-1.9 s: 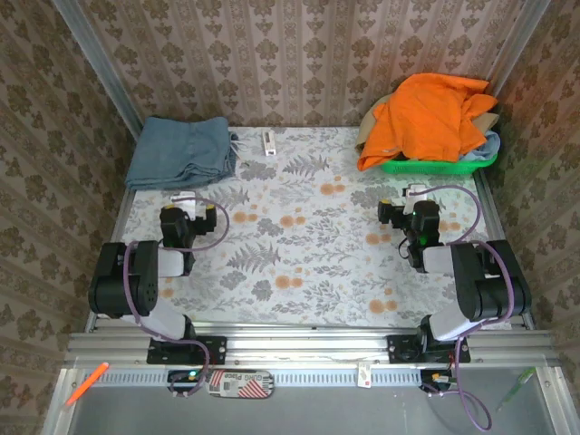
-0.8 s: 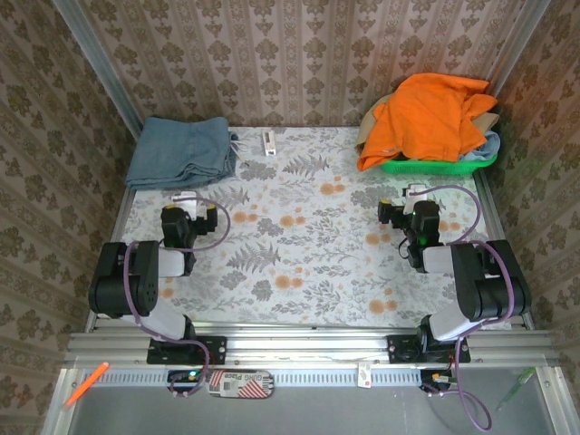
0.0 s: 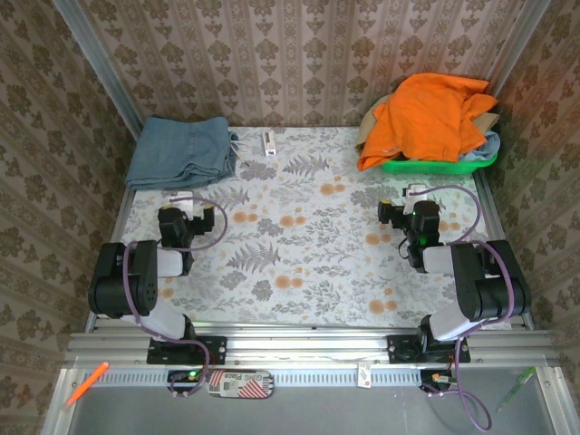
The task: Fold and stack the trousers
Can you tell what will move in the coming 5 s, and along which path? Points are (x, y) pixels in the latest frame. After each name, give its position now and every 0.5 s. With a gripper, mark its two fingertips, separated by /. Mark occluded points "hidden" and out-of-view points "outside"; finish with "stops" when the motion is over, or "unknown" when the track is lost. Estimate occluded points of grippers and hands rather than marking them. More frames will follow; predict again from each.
orange trousers: (426, 120) (426, 120) (426, 120) (426, 120) (426, 121) (420, 131) (392, 162) (378, 178) (370, 189) (365, 195) (366, 195)
robot's left gripper: (175, 206)/(206, 206) (137, 172)/(168, 157) (167, 213)/(184, 195) (190, 226)/(207, 210) (192, 227)/(208, 212) (200, 226)/(217, 213) (202, 216)/(219, 205) (192, 219)/(211, 207) (188, 219)/(206, 207) (264, 263)/(286, 268) (268, 277)/(287, 286)
robot's right gripper: (386, 200)/(417, 200) (400, 110)/(439, 113) (399, 140)/(419, 152) (391, 140)/(406, 155) (392, 147)/(392, 147) (384, 116)/(385, 117) (337, 142)/(338, 142) (266, 226)/(268, 226) (261, 219)/(277, 220) (402, 195)/(420, 212) (415, 209)/(429, 228)

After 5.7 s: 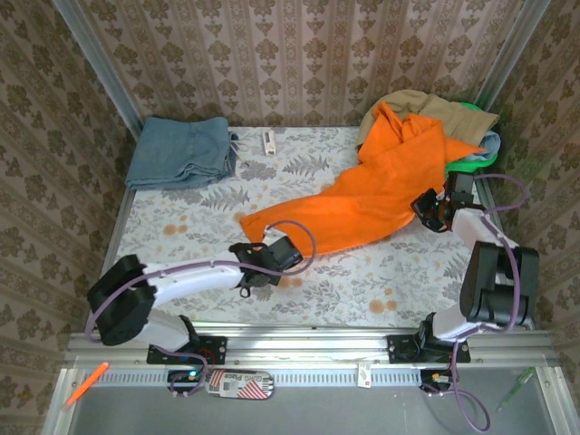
orange trousers: (368, 194) (346, 208) (324, 221) (301, 228) (279, 213) (281, 219) (281, 219) (281, 219) (281, 219) (279, 219) (274, 217)
robot's left gripper: (265, 261)/(265, 261) (227, 214)/(228, 214) (172, 200)/(173, 200) (154, 211)/(154, 211) (149, 211)/(149, 211) (158, 205)/(158, 205) (162, 208)/(162, 208) (164, 207)/(164, 207) (164, 207)/(164, 207) (165, 207)/(165, 207) (149, 195)/(149, 195)
robot's right gripper: (413, 206)/(414, 207) (402, 162)/(403, 163) (356, 155)/(357, 155) (337, 155)/(339, 155) (289, 131)/(303, 137) (342, 162)/(362, 168) (380, 241)/(400, 250) (375, 245)/(392, 252) (381, 246)/(389, 250) (381, 252)/(392, 259) (400, 209)/(401, 210)

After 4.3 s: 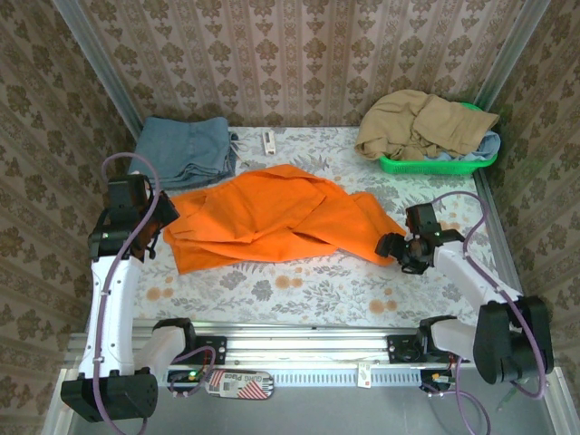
orange trousers: (281, 219) (276, 217) (287, 213) (292, 209) stops
robot's left gripper: (164, 207)/(164, 207) (162, 204)/(163, 204) (131, 187)/(132, 187) (123, 177)/(123, 177) (132, 195)/(158, 173) (186, 281)/(197, 267) (181, 271)/(189, 256) (177, 269)/(183, 257) (174, 250)/(174, 250) (166, 241)/(166, 241) (167, 239)/(167, 239)
robot's right gripper: (382, 250)/(404, 261) (386, 248)/(387, 249) (424, 151)/(425, 152) (418, 120)/(422, 122) (397, 169)/(418, 180) (398, 236)/(415, 246) (392, 239)/(409, 248) (392, 238)/(408, 248) (393, 237)/(410, 247) (393, 255)/(411, 271) (389, 256)/(405, 271)

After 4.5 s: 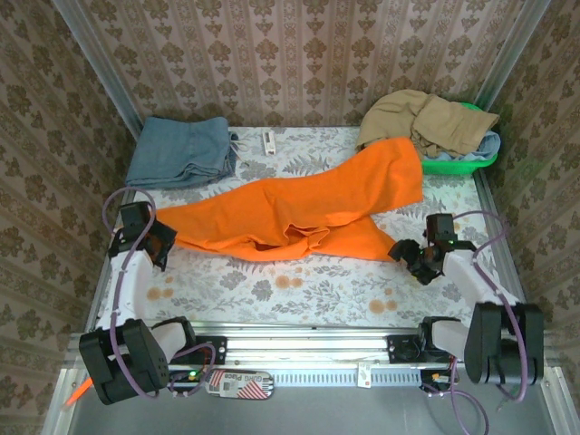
orange trousers: (295, 209) (296, 208) (297, 207) (298, 208) (301, 213) (304, 218) (295, 237) (285, 245) stops
robot's left gripper: (166, 241)/(166, 241) (167, 239)/(167, 238) (168, 237)/(168, 237) (164, 228)/(164, 228) (144, 213)/(144, 213) (143, 222)/(144, 222) (152, 256)/(158, 244) (181, 233)/(195, 214) (208, 227)/(226, 214) (192, 226)/(209, 213) (187, 225)/(203, 212)
robot's right gripper: (393, 256)/(410, 271) (389, 256)/(405, 271) (395, 236)/(401, 239) (409, 218)/(410, 218) (449, 170)/(450, 171) (471, 197)/(472, 198) (458, 212)/(471, 224) (423, 220)/(438, 235) (430, 236)/(444, 250) (436, 236)/(445, 244) (438, 241)/(439, 242)

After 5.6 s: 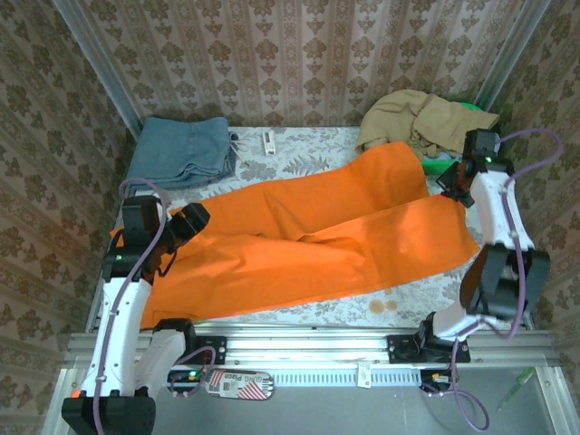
orange trousers: (292, 241) (292, 241) (292, 242) (293, 247) (295, 251) (295, 251) (299, 258) (302, 263) (303, 263) (304, 261) (309, 257)
robot's left gripper: (188, 226)/(205, 213) (206, 228)/(225, 215) (253, 237)/(274, 230) (241, 226)/(261, 215) (236, 224)/(256, 214) (237, 226)/(256, 215) (232, 222)/(250, 210) (230, 225)/(248, 212) (169, 234)/(182, 213) (174, 228)/(186, 208) (186, 211)/(201, 193)
robot's right gripper: (452, 190)/(453, 191) (402, 200)/(412, 207) (383, 255)/(384, 255) (377, 289)/(377, 290) (378, 248)/(379, 249) (362, 207)/(363, 207) (375, 245)/(376, 245) (401, 256)/(402, 256) (369, 223)/(370, 224) (379, 224)/(379, 225) (399, 218)/(400, 218)

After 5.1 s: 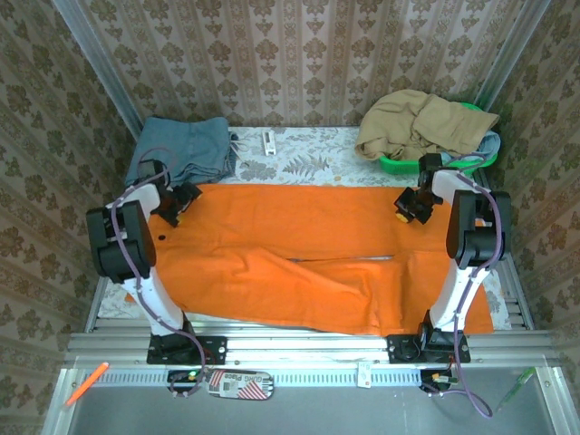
robot's left gripper: (183, 216)/(198, 197) (206, 204)/(229, 189) (232, 225)/(255, 213) (219, 221)/(238, 205) (212, 220)/(230, 203) (126, 244)/(136, 217) (129, 305)/(130, 282) (121, 315)/(123, 292) (123, 310)/(123, 299) (118, 290)/(118, 290) (134, 265)/(134, 265)
robot's right gripper: (401, 217)/(401, 217) (387, 221)/(388, 222) (400, 262)/(401, 262) (403, 230)/(404, 231) (391, 222)/(392, 222) (381, 210)/(382, 211) (374, 220)/(375, 220) (374, 223)/(376, 224) (375, 224)/(377, 225) (393, 236)/(400, 242) (457, 278)/(462, 295)

